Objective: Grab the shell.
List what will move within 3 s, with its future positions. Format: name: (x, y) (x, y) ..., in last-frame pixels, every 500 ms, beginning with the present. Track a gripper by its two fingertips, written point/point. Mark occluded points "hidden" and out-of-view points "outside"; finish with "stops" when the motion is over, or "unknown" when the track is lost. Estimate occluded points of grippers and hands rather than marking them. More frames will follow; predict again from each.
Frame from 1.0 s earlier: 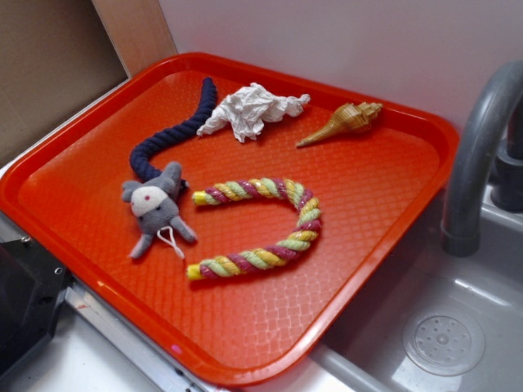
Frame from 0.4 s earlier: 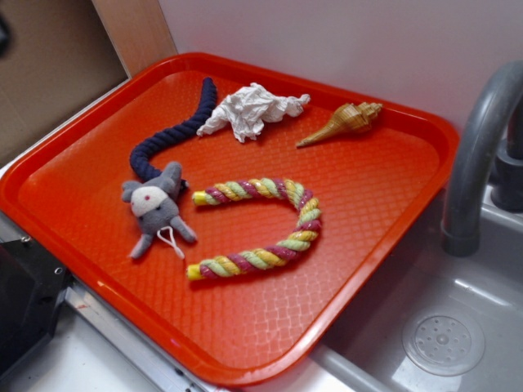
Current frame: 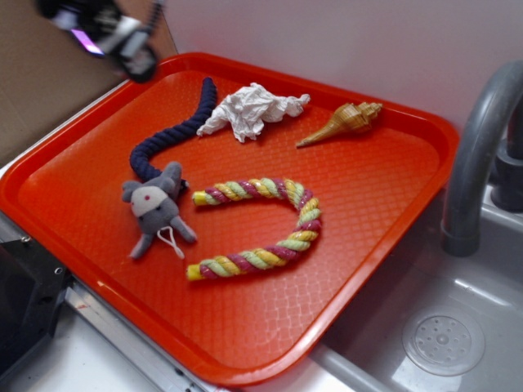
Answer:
robot's right gripper: (118, 28)/(154, 41) (237, 42)/(275, 60) (294, 53)/(333, 74) (327, 89)/(358, 112) (336, 100)/(369, 124) (347, 102)/(372, 121) (302, 88)/(332, 108)

